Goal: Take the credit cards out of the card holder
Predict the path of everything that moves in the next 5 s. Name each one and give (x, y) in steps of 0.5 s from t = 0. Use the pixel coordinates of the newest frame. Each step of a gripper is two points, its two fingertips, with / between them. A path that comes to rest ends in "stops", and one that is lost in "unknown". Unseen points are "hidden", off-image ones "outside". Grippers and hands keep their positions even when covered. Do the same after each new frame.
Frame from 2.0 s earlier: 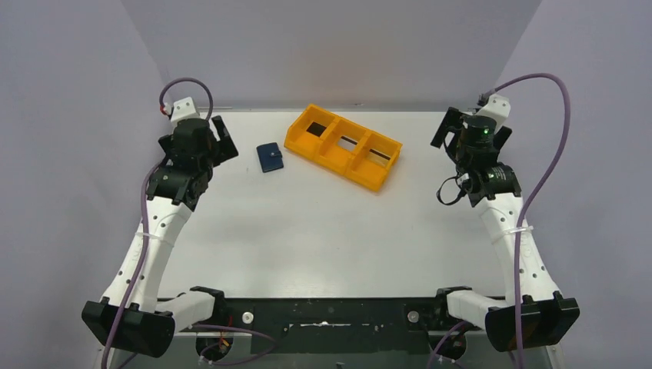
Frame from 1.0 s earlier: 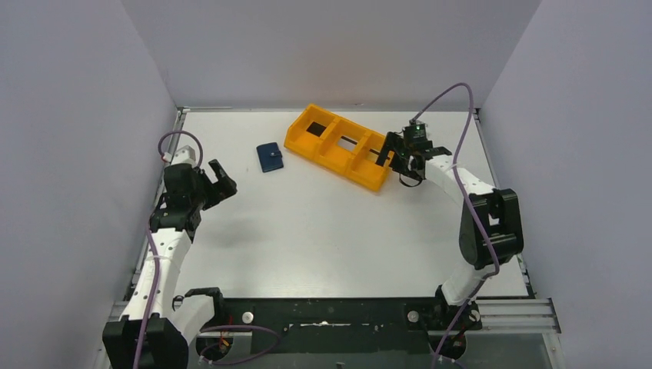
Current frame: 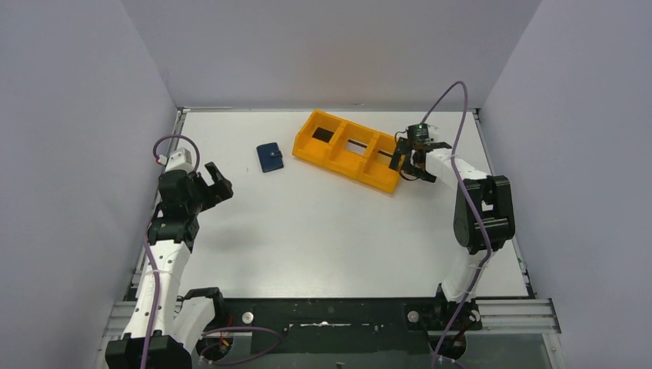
orange three-compartment tray: (349, 152) (371, 156) (378, 157) (378, 157) (378, 157) (378, 157) (378, 157) (378, 157) (377, 161) (371, 174) (356, 183)
blue card holder: (270, 157) (270, 157) (270, 157) (271, 157) (272, 158) (273, 166) (273, 192) (270, 213) stops
robot's left gripper: (202, 193)/(229, 182) (202, 195)/(228, 183) (208, 190)/(232, 176) (246, 146)/(269, 136) (259, 158)/(282, 153) (265, 171)/(283, 167) (264, 200)/(283, 197) (259, 220)/(281, 215) (256, 218)/(279, 212) (251, 222)/(274, 215) (250, 220)/(271, 212)
robot's right gripper: (397, 169)/(422, 178) (428, 160)/(452, 171) (404, 151)/(430, 159) (390, 168)/(418, 175) (388, 178)/(415, 186) (384, 180)/(411, 187) (359, 160)/(385, 165) (349, 163)/(375, 165) (342, 172)/(368, 172) (331, 190)/(357, 191) (311, 190)/(338, 191)

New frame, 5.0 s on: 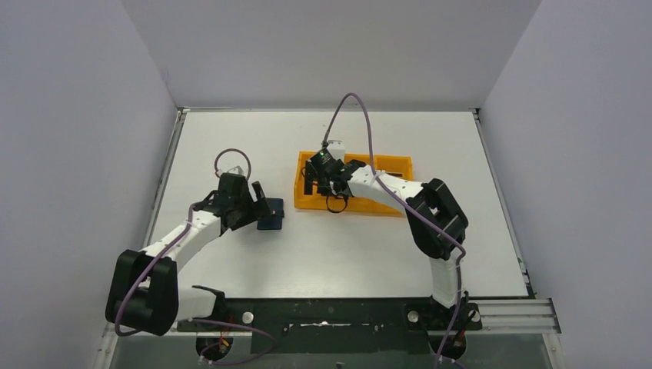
blue card holder: (270, 214) (275, 212) (288, 230) (302, 250) (309, 263) (309, 264) (309, 264) (309, 263) (309, 260) (310, 255) (309, 253)
robot's left gripper: (251, 220)/(271, 212) (266, 222)/(270, 220) (277, 224)/(278, 224) (289, 265)/(308, 263) (277, 249)/(302, 241) (261, 251)/(283, 238) (259, 258)/(279, 246) (276, 259)/(291, 252) (296, 268)/(304, 267) (302, 263)/(303, 263) (302, 260)/(303, 260)
robot's right gripper: (311, 189)/(338, 190) (331, 179)/(361, 181) (348, 202)/(376, 206) (355, 218)/(376, 226) (345, 229)/(367, 243) (306, 249)/(328, 256) (308, 258)/(325, 262) (313, 260)/(322, 262) (313, 257)/(321, 259) (312, 250)/(327, 254) (309, 248)/(321, 250)

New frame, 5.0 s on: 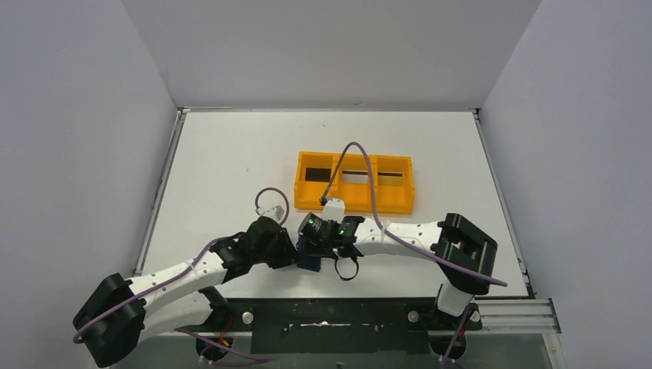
robot's left gripper: (302, 260)/(303, 260) (300, 261)/(300, 261) (296, 260)/(297, 260) (291, 261)/(299, 259) (288, 259)/(298, 257) (282, 248)/(294, 244) (278, 245)/(291, 241) (279, 244)/(292, 239) (291, 249)/(305, 245) (302, 250)/(314, 248) (319, 252)/(327, 251)
robot's right gripper: (308, 249)/(321, 250) (309, 251)/(314, 252) (322, 251)/(322, 251) (327, 250)/(335, 252) (324, 252)/(324, 252) (318, 244)/(319, 244) (320, 241)/(320, 241) (310, 240)/(310, 240) (346, 253)/(346, 253) stops

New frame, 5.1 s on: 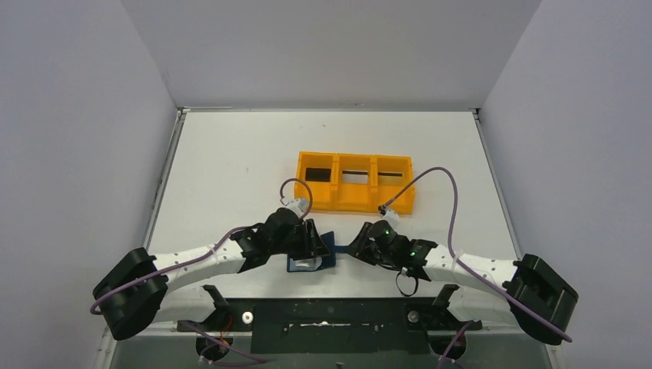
blue card holder: (311, 253) (312, 253) (314, 253) (315, 254) (315, 254) (315, 254) (315, 254) (320, 256) (325, 256) (328, 257) (330, 258)
gold credit card with black stripe: hidden hidden hidden hidden hidden hidden (307, 255) (314, 256) (319, 256) (320, 257) hidden
robot's left gripper: (322, 253)/(329, 252) (331, 260)/(334, 260) (327, 264)/(330, 264) (309, 253)/(321, 251) (300, 255)/(313, 253) (302, 258)/(315, 256) (319, 253)/(330, 252) (328, 259)/(339, 257) (338, 262)/(347, 261) (348, 262)/(352, 262) (351, 273)/(355, 273)
robot's right gripper: (346, 250)/(351, 252) (344, 238)/(348, 240) (330, 241)/(331, 242) (332, 249)/(333, 250) (332, 249)/(333, 250) (332, 249)/(333, 250) (332, 249)/(333, 249) (339, 246)/(341, 247) (342, 243)/(345, 244) (348, 239)/(348, 240) (342, 245)/(342, 245)

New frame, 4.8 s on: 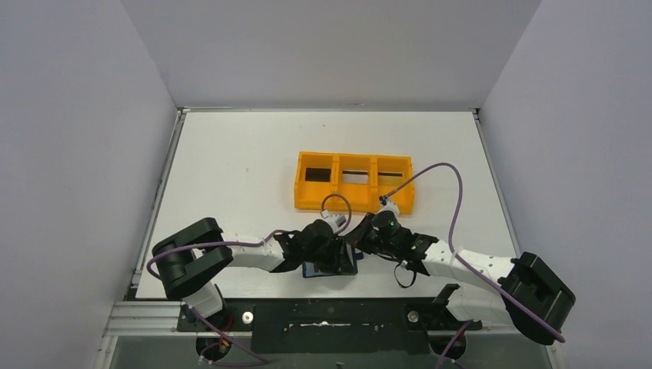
robot's left gripper: (351, 271)/(355, 272) (344, 267)/(350, 268) (317, 251)/(326, 251) (315, 258)/(322, 258) stops
robot's right gripper: (344, 239)/(344, 239) (349, 252)/(349, 252) (350, 253)/(350, 253) (337, 245)/(339, 246) (340, 256)/(343, 257) (347, 259)/(351, 261) (340, 257)/(344, 259) (331, 259)/(332, 259) (334, 258)/(334, 258) (339, 258)/(339, 258) (342, 257)/(343, 257)

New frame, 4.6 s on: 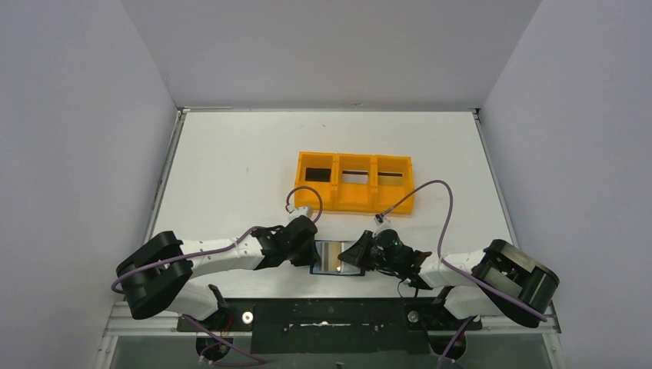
gold credit card with black stripe: (332, 257) (335, 255) (338, 254) (341, 253) (342, 253) (343, 253) (343, 254) (343, 254) (343, 254) (344, 253) (358, 249)
robot's left gripper: (319, 260)/(319, 260) (319, 260)/(319, 260) (319, 260)/(319, 260) (312, 260)/(315, 260) (320, 248)/(329, 248) (329, 255)/(332, 255) stops
robot's right gripper: (340, 257)/(340, 257) (341, 256)/(343, 258) (339, 256)/(339, 256) (347, 252)/(347, 252) (346, 253)/(346, 253) (347, 253)/(348, 254) (345, 253)/(347, 255) (345, 254)/(345, 254) (348, 254)/(349, 255) (347, 252)/(347, 252) (360, 249)/(360, 249)

